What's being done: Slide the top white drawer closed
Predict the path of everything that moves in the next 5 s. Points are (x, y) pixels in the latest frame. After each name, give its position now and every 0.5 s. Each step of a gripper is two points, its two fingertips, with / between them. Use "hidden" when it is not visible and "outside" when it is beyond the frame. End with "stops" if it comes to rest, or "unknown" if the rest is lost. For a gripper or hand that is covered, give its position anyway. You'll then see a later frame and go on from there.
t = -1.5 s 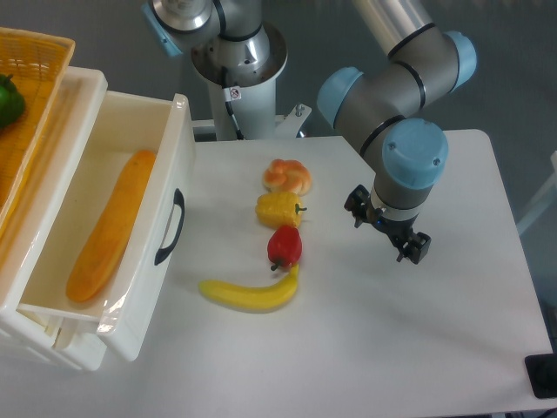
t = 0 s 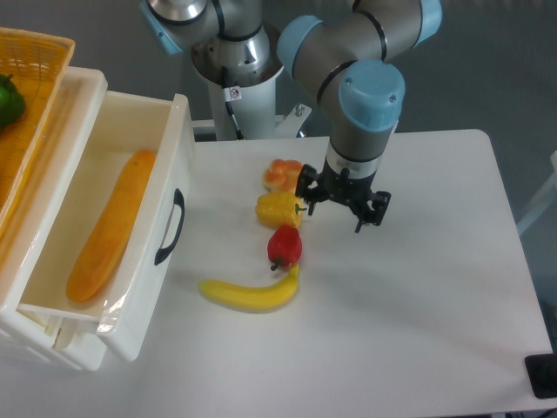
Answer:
top white drawer with black handle: (117, 219) (117, 219) (117, 219) (116, 219) (109, 218) (96, 215) (81, 211) (67, 208) (54, 205) stops
long orange baguette: (111, 226) (111, 226) (111, 226) (110, 225) (104, 224) (92, 221) hidden hidden hidden hidden hidden
gripper: (359, 225)/(312, 207) (273, 240)/(271, 240) (210, 228)/(210, 228) (194, 227)/(194, 227) (178, 223)/(178, 223) (167, 217)/(167, 217) (151, 216)/(151, 216) (133, 213)/(133, 213) (115, 209)/(115, 209) (148, 218)/(114, 207) (280, 232)/(227, 226)

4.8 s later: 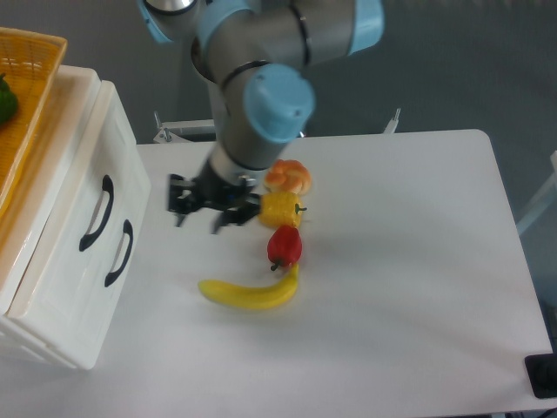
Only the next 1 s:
gripper: (223, 226)/(170, 215) (343, 240)/(291, 240) (425, 234)/(375, 218)

